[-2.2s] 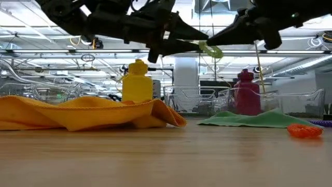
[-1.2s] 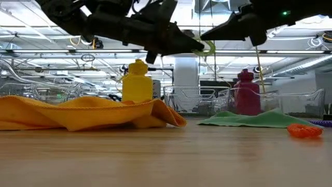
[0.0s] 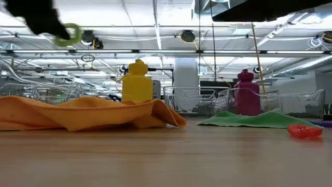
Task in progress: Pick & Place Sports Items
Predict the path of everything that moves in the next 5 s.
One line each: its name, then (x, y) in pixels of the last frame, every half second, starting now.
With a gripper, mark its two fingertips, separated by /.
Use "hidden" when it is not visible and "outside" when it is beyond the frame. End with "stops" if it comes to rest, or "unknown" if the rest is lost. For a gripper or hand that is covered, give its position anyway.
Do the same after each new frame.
yellow-green coiled ring: (68, 35) (13, 52) (9, 72) (12, 87) (20, 94) hidden hidden hidden hidden hidden hidden
left gripper: (70, 37)/(68, 39) (17, 54)/(15, 55) (10, 73)/(7, 74) (11, 89)/(9, 90) (19, 96)/(16, 97) (24, 98)/(18, 98) (40, 74)/(34, 77) (63, 34)/(61, 41) (89, 0)/(90, 3) (123, 0)/(124, 2) (147, 0)/(146, 0)
right gripper: (212, 19)/(216, 17) (212, 20)/(211, 9) (211, 23)/(211, 3) (216, 21)/(218, 0) (223, 18)/(228, 0) (226, 17)/(231, 0) (225, 16)/(231, 0) (224, 14)/(231, 0) (221, 11)/(229, 0) (260, 44)/(269, 33) (320, 96)/(321, 92)

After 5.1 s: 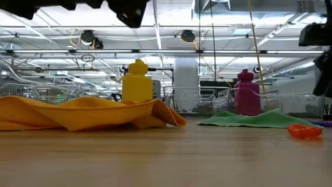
purple coiled ring: (323, 124) (323, 124) (323, 124) (284, 92) (247, 61) (219, 38) (210, 38) (206, 36) (204, 32) (203, 33) (198, 37)
green cloth: (258, 120) (258, 120) (258, 120) (253, 120) (248, 120) stops
left gripper: (151, 0)/(150, 0) (181, 0)/(185, 6) (181, 8)/(187, 23) (182, 12)/(187, 25) (185, 17)/(187, 29) (192, 25)/(189, 37) (197, 23)/(195, 35) (202, 22)/(200, 34) (206, 21)/(203, 31) (208, 28)/(205, 34) (200, 36)/(199, 39)
right gripper: (331, 106)/(331, 104) (325, 119)/(331, 119) (317, 123)/(325, 123) (277, 88)/(282, 88) (238, 55)/(241, 55) (213, 34)/(215, 32) (205, 33)/(207, 31) (202, 31)/(203, 29) (202, 27)/(203, 25) (201, 29)/(202, 26) (203, 25)/(203, 21)

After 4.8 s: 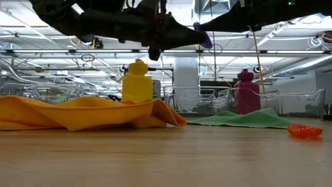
purple coiled ring: (203, 35) (191, 39) (127, 33) (64, 65) (23, 89) (23, 98) hidden hidden hidden hidden hidden
left gripper: (205, 36)/(204, 39) (192, 34)/(191, 37) (127, 31)/(126, 33) (64, 63)/(62, 65) (22, 88)/(19, 89) (20, 98)/(16, 98) (23, 98)/(15, 98) (37, 87)/(30, 87) (66, 70)/(62, 72) (130, 38)/(130, 45) (175, 23)/(175, 33)
right gripper: (198, 29)/(200, 26) (211, 19)/(209, 15) (215, 22)/(216, 19) (215, 22)/(217, 19) (215, 22)/(217, 19) (215, 23)/(217, 20) (216, 24)/(217, 21) (216, 24)/(217, 21) (217, 26)/(220, 21) (224, 31)/(234, 21) (248, 53)/(246, 46)

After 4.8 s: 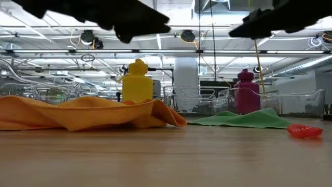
orange coiled ring: (305, 131) (305, 131) (305, 131) (299, 130) (284, 122) (253, 88) (221, 48) (210, 40) (205, 39) (200, 40) (197, 43)
left gripper: (169, 19)/(171, 29) (182, 29)/(181, 39) (182, 29)/(181, 38) (182, 29)/(181, 39) (182, 28)/(181, 39) (184, 24)/(183, 35) (188, 24)/(186, 34) (194, 28)/(190, 38) (199, 29)/(194, 39) (199, 29)/(196, 37) (198, 34)/(196, 37)
right gripper: (229, 34)/(243, 20) (276, 80)/(253, 83) (306, 122)/(275, 122) (295, 126)/(272, 125) (280, 119)/(267, 117) (252, 85)/(248, 83) (222, 46)/(222, 44) (212, 39)/(213, 37) (208, 39)/(208, 37) (203, 39)/(204, 37) (201, 39)/(202, 36)

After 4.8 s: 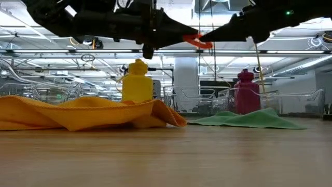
orange coiled ring: (198, 42) (196, 45) (194, 48) (145, 52) (85, 56) (22, 74) (20, 90) hidden hidden hidden hidden
left gripper: (199, 32)/(197, 36) (197, 36)/(195, 39) (195, 39)/(194, 42) (148, 44)/(146, 46) (90, 49)/(88, 50) (34, 72)/(31, 73) (31, 88)/(27, 89) (34, 89)/(28, 89) (38, 86)/(32, 86) (77, 31)/(80, 38) outside
right gripper: (199, 40)/(200, 38) (203, 37)/(206, 33) (208, 34)/(211, 28) (210, 31)/(214, 25) (213, 29)/(217, 22) (213, 29)/(217, 23) (214, 31)/(217, 25) stops

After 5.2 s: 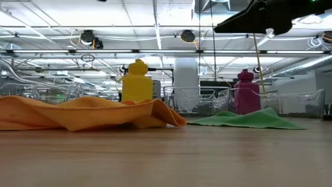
left gripper: outside outside (143, 0)/(139, 14) (144, 0)/(133, 6) (151, 16)/(145, 23) (186, 26)/(183, 36) (189, 24)/(186, 34) (182, 20)/(180, 31) (174, 17)/(174, 27) stops
right gripper: (214, 31)/(217, 25) (214, 32)/(217, 25) (214, 33)/(217, 27) (213, 34)/(216, 28) (213, 34)/(216, 28) (213, 33)/(216, 28) (247, 59)/(249, 53) (289, 90)/(291, 85) (331, 122)/(331, 117) (331, 138)/(331, 135) (312, 130)/(304, 128)

